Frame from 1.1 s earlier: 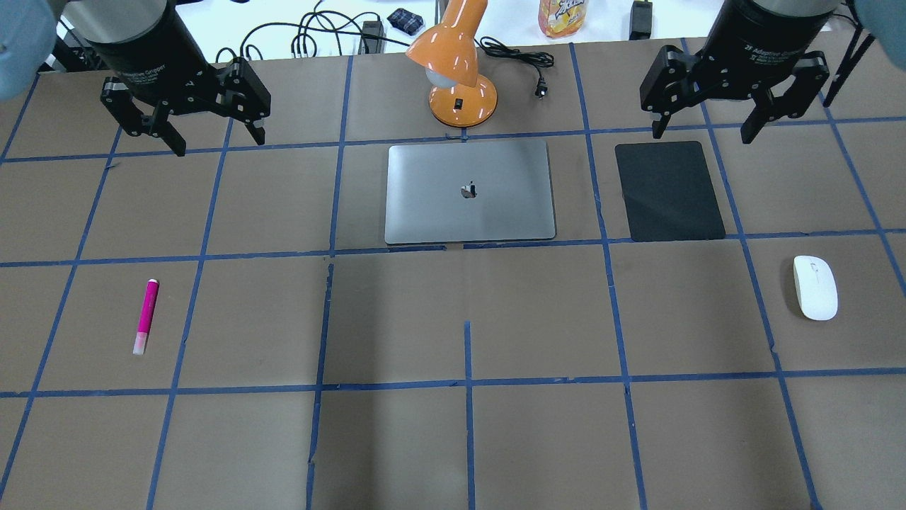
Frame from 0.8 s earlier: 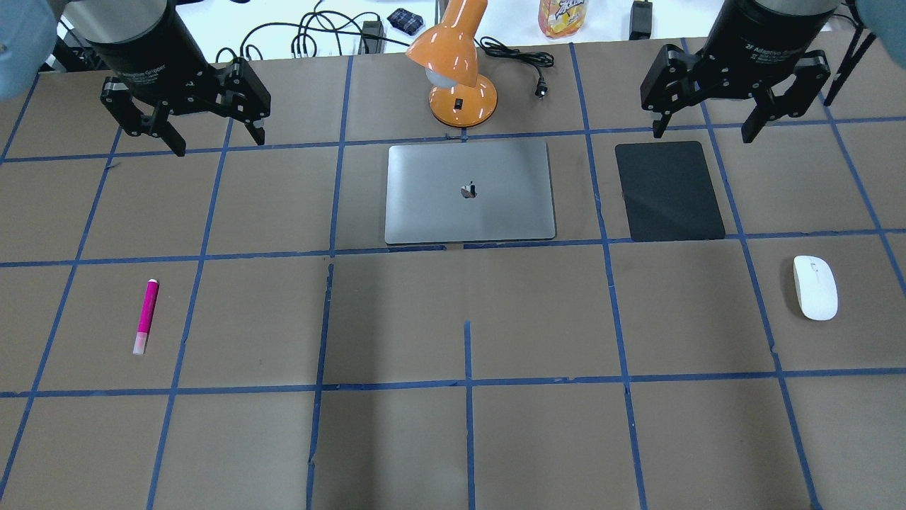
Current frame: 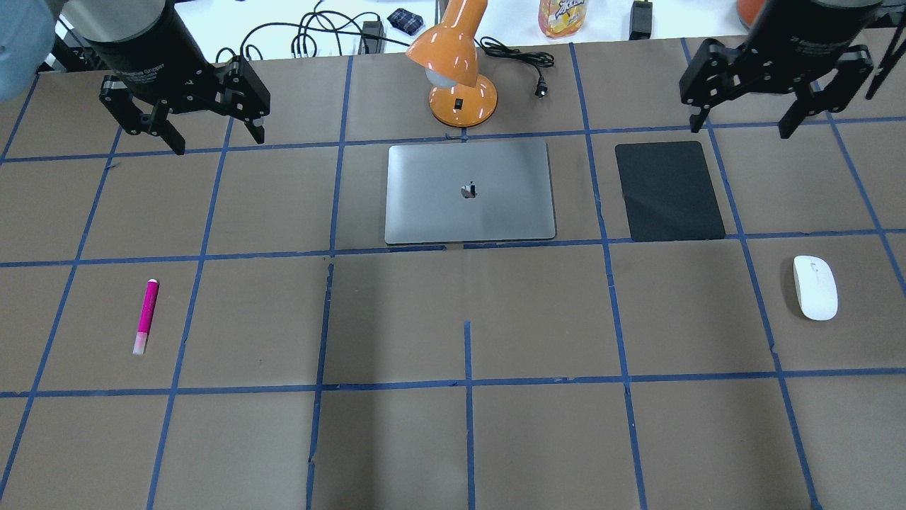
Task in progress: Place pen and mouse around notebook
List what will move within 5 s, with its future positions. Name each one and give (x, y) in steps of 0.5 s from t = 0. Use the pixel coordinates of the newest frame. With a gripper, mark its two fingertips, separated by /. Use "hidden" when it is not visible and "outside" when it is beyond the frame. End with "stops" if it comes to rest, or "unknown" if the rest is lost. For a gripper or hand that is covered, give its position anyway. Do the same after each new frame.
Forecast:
pink pen: (146, 316) (146, 316) (146, 316) (146, 316) (146, 316) (145, 316) (140, 317) (145, 310) (176, 294) (300, 288) (384, 281)
white computer mouse: (815, 288) (815, 288) (815, 288) (815, 288) (815, 288) (816, 288) (816, 281) (785, 239) (719, 172) (668, 178) (666, 183)
robot's left gripper: (187, 150)/(259, 139) (154, 177)/(219, 169) (106, 257)/(159, 251) (112, 299)/(162, 299) (107, 321)/(154, 318) (119, 323)/(153, 320) (126, 324)/(151, 322) (131, 320)/(140, 320) (173, 301)/(183, 299) (296, 292)/(303, 286) (426, 277)/(428, 268)
robot's right gripper: (717, 125)/(799, 130) (796, 148)/(870, 150) (796, 201)/(858, 202) (791, 254)/(847, 252) (798, 287)/(852, 286) (794, 294)/(844, 293) (798, 287)/(834, 287) (780, 229)/(815, 226) (692, 176)/(725, 175) (651, 183)/(682, 183) (648, 185)/(687, 184)

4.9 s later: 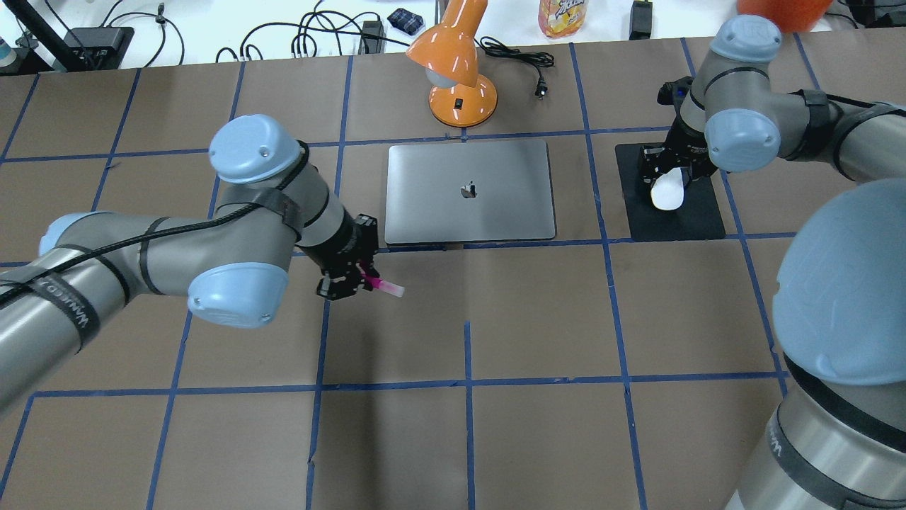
pink pen: (368, 281) (455, 282) (470, 295) (470, 303) stops
robot's left gripper: (408, 281)/(411, 271) (467, 285)/(467, 277) (476, 301)/(476, 293) (475, 312)/(475, 303) (464, 306)/(470, 271) (386, 275)/(419, 231) (234, 235)/(296, 204) (185, 184)/(255, 173) (210, 159)/(277, 152) (213, 151)/(280, 145) (209, 151)/(277, 146)
robot's right gripper: (649, 186)/(684, 185) (654, 167)/(705, 166) (635, 149)/(698, 149) (631, 153)/(709, 157) stops

